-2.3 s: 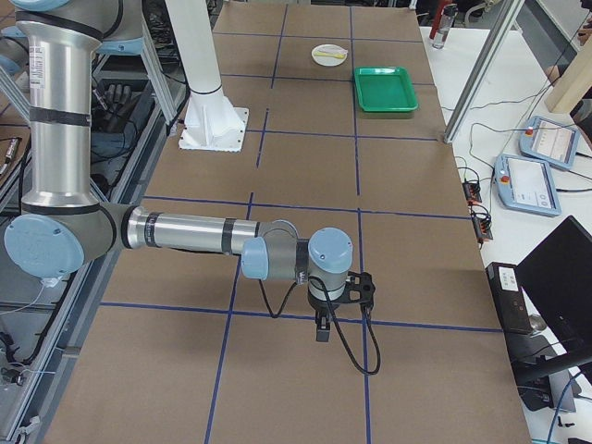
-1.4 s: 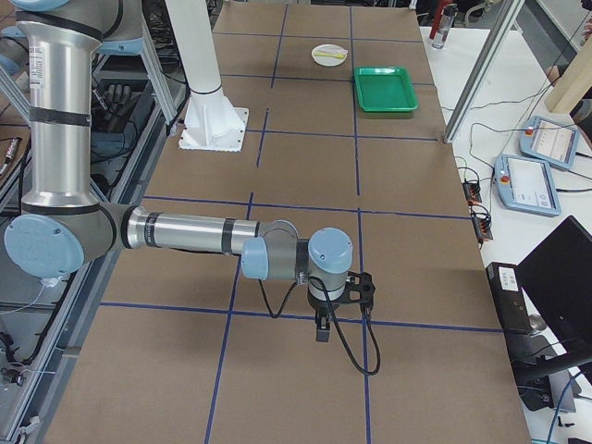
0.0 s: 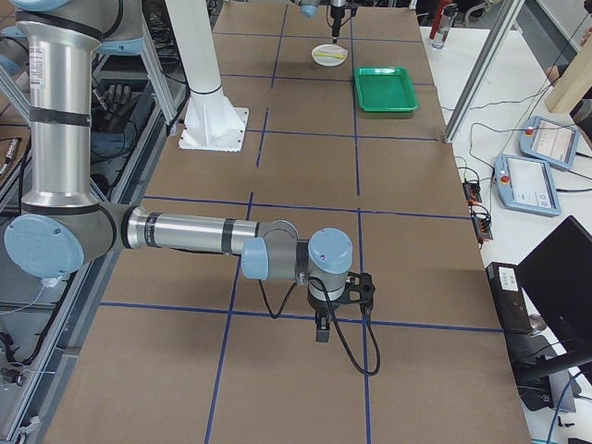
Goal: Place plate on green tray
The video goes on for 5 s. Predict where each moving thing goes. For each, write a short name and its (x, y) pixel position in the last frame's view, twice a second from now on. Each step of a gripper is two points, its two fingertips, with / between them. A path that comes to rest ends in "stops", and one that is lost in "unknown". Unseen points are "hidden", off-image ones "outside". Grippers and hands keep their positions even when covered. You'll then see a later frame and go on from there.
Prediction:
white plate with yellow cutlery: (329, 55) (329, 55) (329, 55) (329, 55) (328, 54) (324, 52) (326, 45) (346, 47) (366, 63) (385, 78) (383, 84)
robot's left gripper: (335, 41)/(332, 47) (333, 46)/(331, 51) (332, 48)/(330, 52) (331, 50)/(330, 53) (329, 52)/(328, 53) (325, 50)/(324, 50) (325, 42)/(325, 42) (342, 44)/(342, 44) (361, 61)/(361, 61) (371, 73)/(372, 73) (372, 77)/(372, 77)

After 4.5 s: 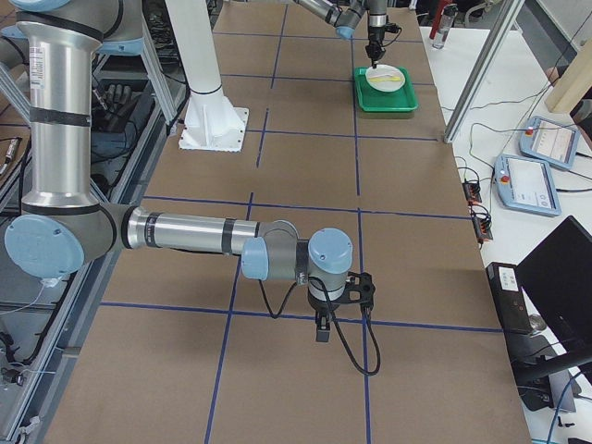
robot's left gripper: (371, 73)/(372, 73) (372, 77)/(372, 77) (363, 78)/(370, 80) (363, 66)/(373, 69) (361, 48)/(367, 50) (364, 24)/(364, 32) (365, 7)/(359, 17) (349, 1)/(344, 9) outside/(327, 2) outside/(324, 1) outside/(322, 1)

